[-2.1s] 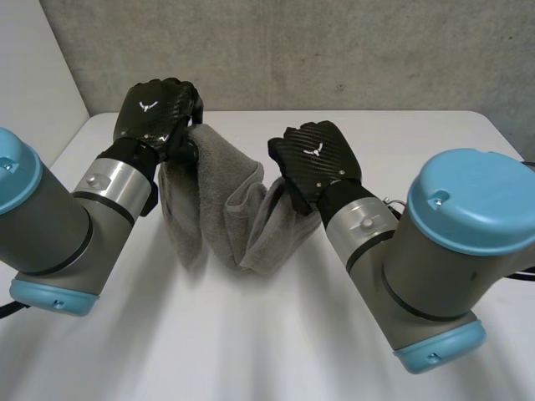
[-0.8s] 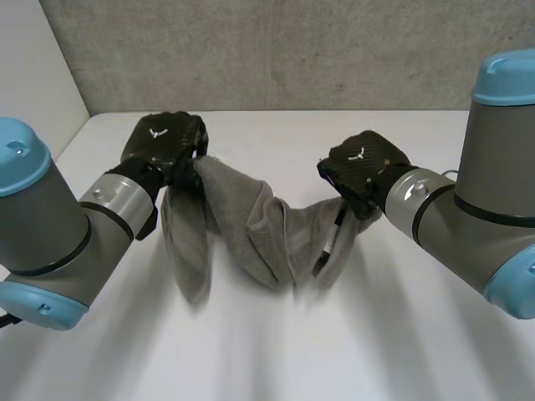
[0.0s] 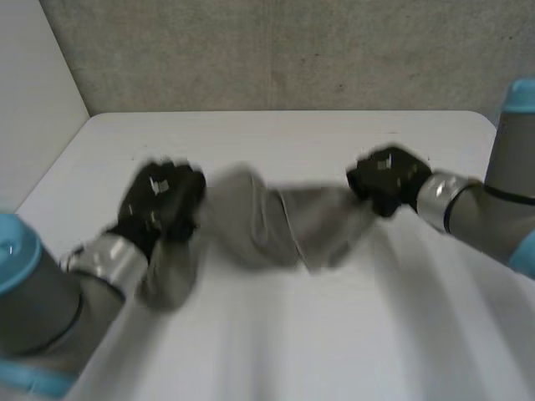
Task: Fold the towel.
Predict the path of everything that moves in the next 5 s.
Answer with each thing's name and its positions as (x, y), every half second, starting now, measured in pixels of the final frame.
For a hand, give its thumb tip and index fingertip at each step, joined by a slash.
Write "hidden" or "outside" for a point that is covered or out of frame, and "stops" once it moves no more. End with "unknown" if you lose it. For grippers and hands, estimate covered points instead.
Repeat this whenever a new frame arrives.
gray towel: (251, 234) (259, 274) (259, 274) (259, 274) (259, 274) (256, 267) (254, 249) (270, 195) (280, 51) (278, 116) (277, 178)
left robot hand: (189, 231)/(197, 213) (178, 307)/(212, 206) (187, 233)/(202, 185) (203, 247)/(215, 211) (203, 256)/(213, 223) (193, 231)/(201, 207) (166, 181)/(172, 164) (132, 182)/(143, 164) outside outside (135, 191)/(142, 173)
right robot hand: (380, 211)/(358, 192) (410, 254)/(358, 191) (339, 267)/(311, 199) (329, 276)/(315, 229) (324, 283)/(308, 230) (338, 258)/(323, 224) (379, 200)/(361, 179) (422, 173)/(403, 160) outside outside (423, 194)/(401, 174)

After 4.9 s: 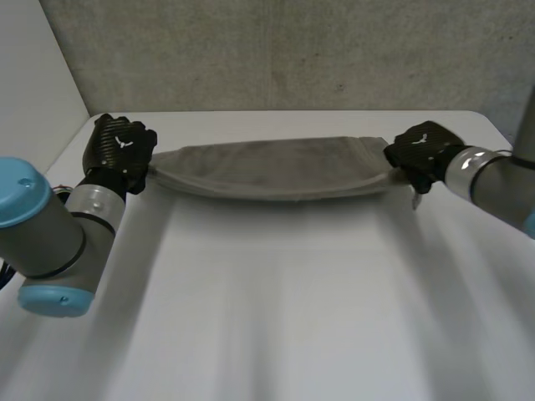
gray towel: (276, 169) (280, 215) (284, 231) (288, 219) (289, 221) (281, 239) (288, 239) (288, 221) stops
left robot hand: (142, 184)/(149, 167) (107, 219)/(115, 199) (109, 234)/(115, 215) (136, 192)/(142, 175) (116, 209)/(123, 190) (100, 272)/(110, 253) (110, 251)/(120, 230) (146, 200)/(153, 185) (151, 206)/(159, 185) (132, 178)/(144, 144) (123, 227)/(135, 186)
right robot hand: (415, 187)/(395, 167) (451, 222)/(423, 200) (439, 250)/(411, 234) (401, 194)/(380, 180) (430, 206)/(404, 189) (449, 277)/(419, 261) (436, 237)/(410, 221) (397, 194)/(378, 180) (394, 194)/(374, 177) (432, 169)/(400, 124) (421, 230)/(382, 179)

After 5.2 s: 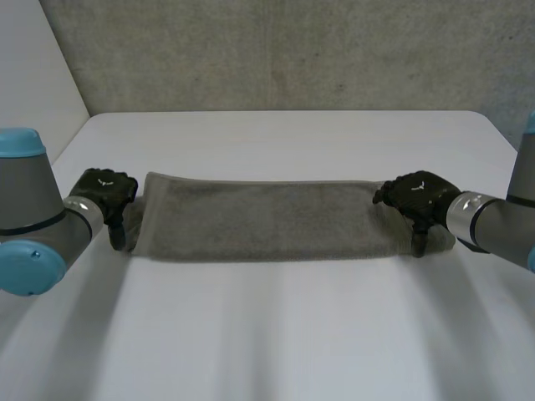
gray towel: (287, 219) (287, 219) (284, 220) (278, 222) (272, 226) (272, 226) (273, 227) (279, 227) (271, 225) (262, 223) (261, 227)
left robot hand: (119, 247)/(131, 203) (129, 261)/(140, 221) (125, 252)/(134, 227) (108, 253)/(115, 233) (98, 257)/(103, 235) (121, 223)/(124, 187) (146, 225)/(148, 200) (172, 229)/(174, 204) (146, 224)/(149, 205) (114, 221)/(116, 201) (119, 233)/(113, 188)
right robot hand: (417, 255)/(374, 201) (447, 261)/(418, 220) (446, 246)/(425, 223) (449, 247)/(428, 224) (451, 249)/(432, 226) (450, 251)/(432, 231) (445, 255)/(429, 234) stops

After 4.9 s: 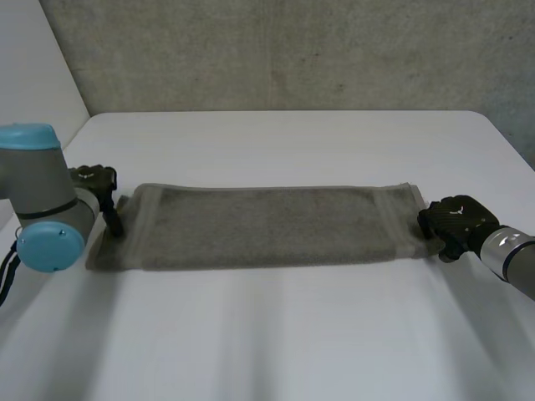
gray towel: (261, 227) (261, 227) (313, 230) (278, 234) (274, 236) (274, 236) (312, 245) (312, 249) (293, 252) (291, 253) (288, 254)
left robot hand: (120, 234)/(114, 190) (115, 230)/(110, 180) (119, 225)/(115, 174) (130, 219)/(128, 165) (142, 224)/(143, 170) (190, 245)/(198, 186) (185, 243)/(193, 185) (182, 230)/(190, 171) (206, 211)/(211, 148) (250, 228)/(251, 164) (268, 296)/(262, 238)
right robot hand: (445, 259)/(426, 236) (446, 255)/(428, 234) (525, 215)/(510, 192) (253, 209)/(229, 180) (283, 211)/(240, 146) (361, 277)/(332, 231) (408, 260)/(382, 223) (350, 260)/(319, 228) (303, 282)/(264, 233) (363, 263)/(326, 190) (334, 281)/(304, 215)

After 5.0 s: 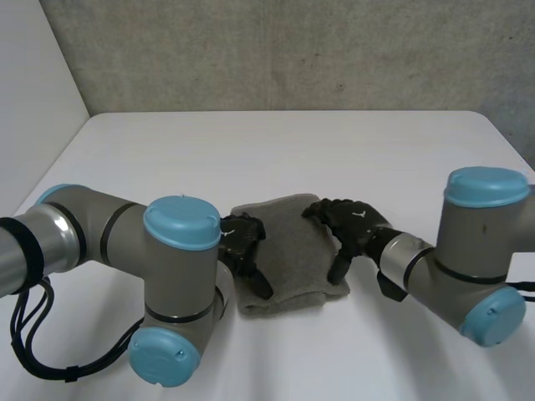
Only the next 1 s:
left robot hand: (268, 296)/(262, 238) (254, 276)/(260, 208) (171, 173)/(166, 91)
right robot hand: (334, 281)/(304, 215) (332, 254)/(306, 182) (439, 170)/(431, 84)

